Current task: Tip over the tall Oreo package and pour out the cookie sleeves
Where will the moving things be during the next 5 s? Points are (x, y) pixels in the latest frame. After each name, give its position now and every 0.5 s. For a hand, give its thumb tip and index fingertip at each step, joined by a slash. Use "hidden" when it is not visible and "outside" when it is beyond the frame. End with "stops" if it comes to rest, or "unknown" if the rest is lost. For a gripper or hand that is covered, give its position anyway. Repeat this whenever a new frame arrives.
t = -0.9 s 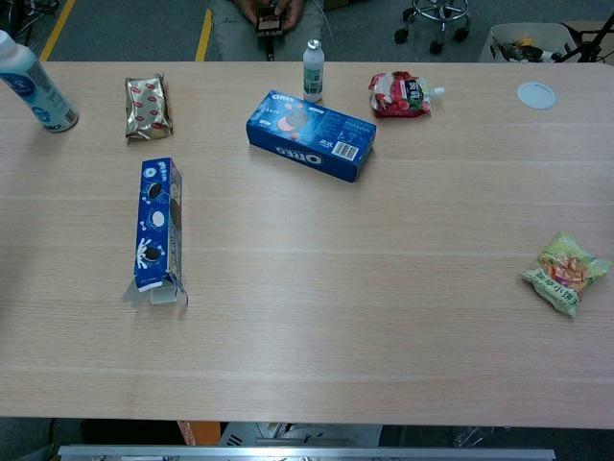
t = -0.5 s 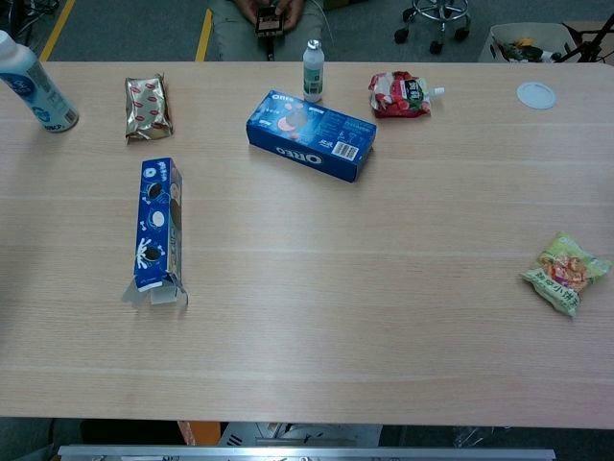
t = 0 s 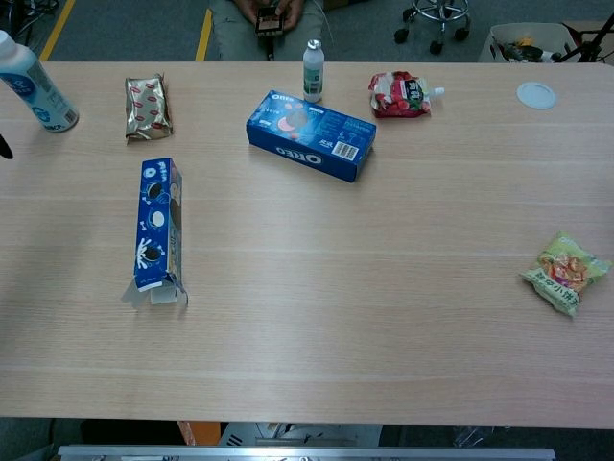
tall blue Oreo box: (159, 227) (159, 227) (159, 227) (159, 227) (159, 227) (159, 227) (160, 228) (160, 228) (158, 229) (162, 225) (170, 195)
silver robot hand: outside (92, 209)/(70, 205) (125, 213)/(106, 206) (97, 216)/(174, 158) (113, 224)/(193, 180) (115, 225)/(193, 192) (111, 224)/(174, 197) (121, 213)/(173, 190) (128, 208)/(168, 190) (132, 207)/(163, 193) (137, 176)/(165, 158)

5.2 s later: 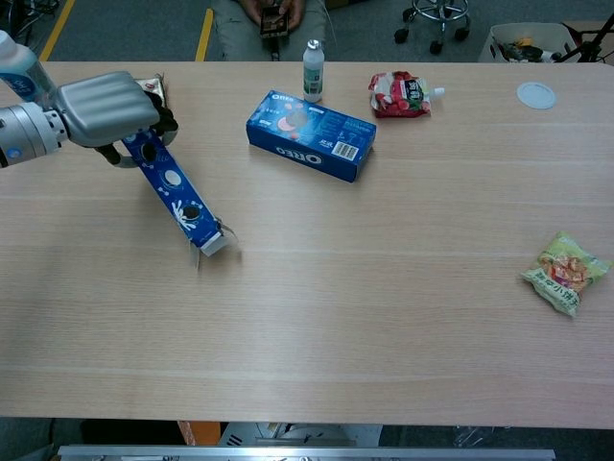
tall blue Oreo box: (172, 182) (165, 158) (160, 140) (150, 127) (137, 121) (122, 154) (138, 200) (154, 225) (171, 227) stops
blue cookie sleeve: hidden (212, 224) (243, 242) (248, 247) stops
silver robot hand: (138, 163)/(166, 144) (124, 135)/(154, 112) (118, 118)/(145, 94) (108, 107)/(132, 83) (95, 103)/(117, 79) (82, 133)/(107, 112) (102, 177)/(129, 159) (105, 191)/(139, 162) (78, 170)/(123, 107) outside outside
human hand on the left: (268, 5)/(262, 25) (266, 4)/(260, 23) (266, 4)/(260, 23) (266, 4)/(260, 23) (266, 4)/(260, 23) (266, 4)/(260, 23) (263, 4)/(259, 22) (262, 4)/(258, 21) (261, 3)/(256, 19) (258, 2)/(251, 18) (257, 5)/(250, 20)

